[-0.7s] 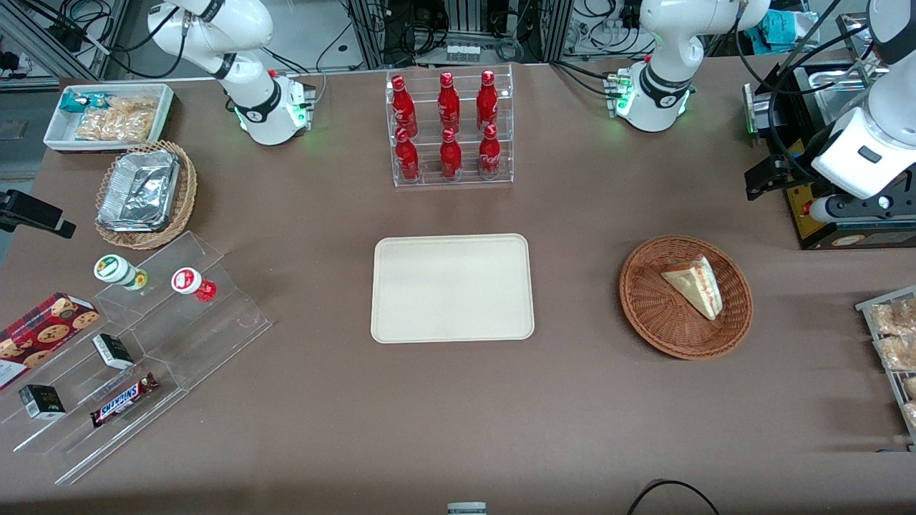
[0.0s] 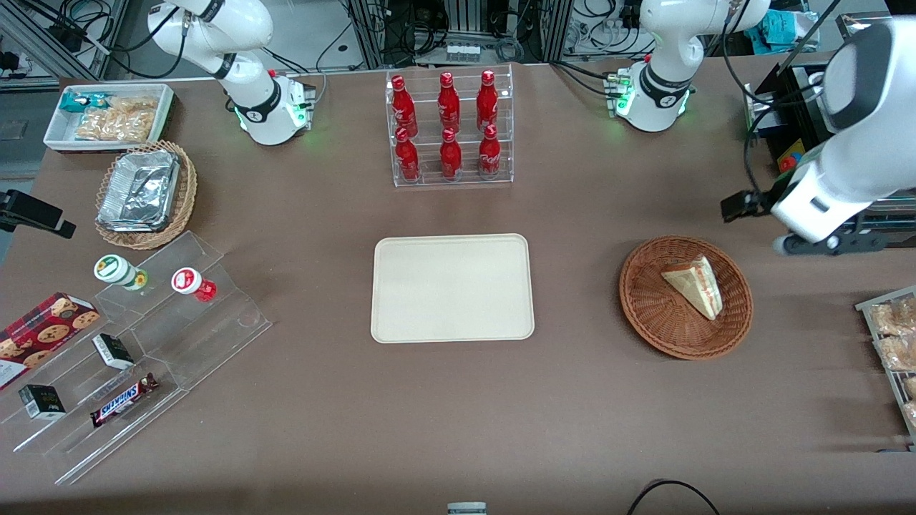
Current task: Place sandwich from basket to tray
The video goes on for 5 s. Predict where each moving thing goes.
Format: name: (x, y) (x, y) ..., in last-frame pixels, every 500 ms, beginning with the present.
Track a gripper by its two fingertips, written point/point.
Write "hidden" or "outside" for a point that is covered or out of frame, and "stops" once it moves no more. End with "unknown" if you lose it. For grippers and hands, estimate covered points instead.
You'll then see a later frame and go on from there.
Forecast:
triangular sandwich: (696, 286) (696, 286) (696, 286) (696, 286) (694, 286) (685, 287) (604, 289) (512, 295) (464, 290) (451, 288) (451, 288)
gripper: (727, 219)/(781, 216) (688, 261)/(731, 259) (694, 268)/(730, 253) (690, 282)/(715, 255) (682, 285)/(699, 264) (679, 274)/(684, 271) (606, 258)/(612, 257) (512, 270)/(518, 269) (457, 266)/(463, 265) (446, 269)/(457, 267) (433, 269)/(471, 263)

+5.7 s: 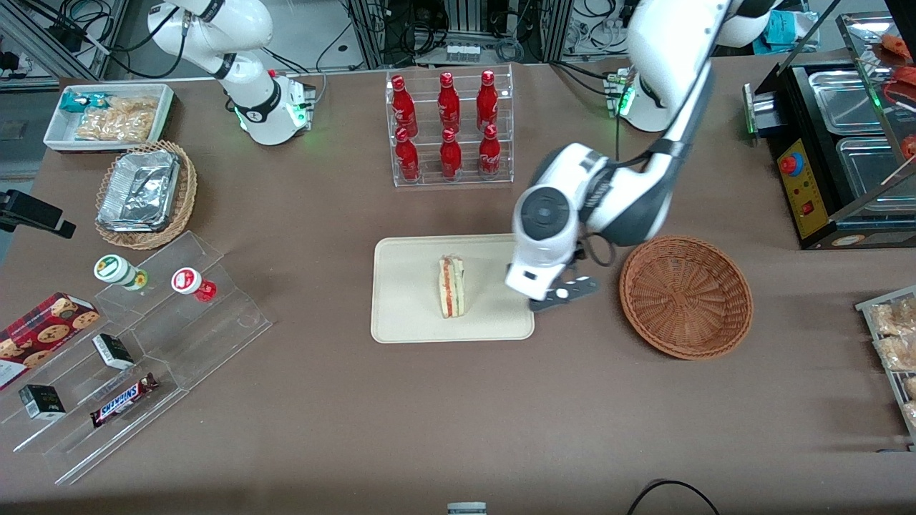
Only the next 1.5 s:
gripper: (528, 279)/(569, 264) (608, 263)/(653, 252) (673, 226)/(724, 224) (765, 199)/(824, 203)

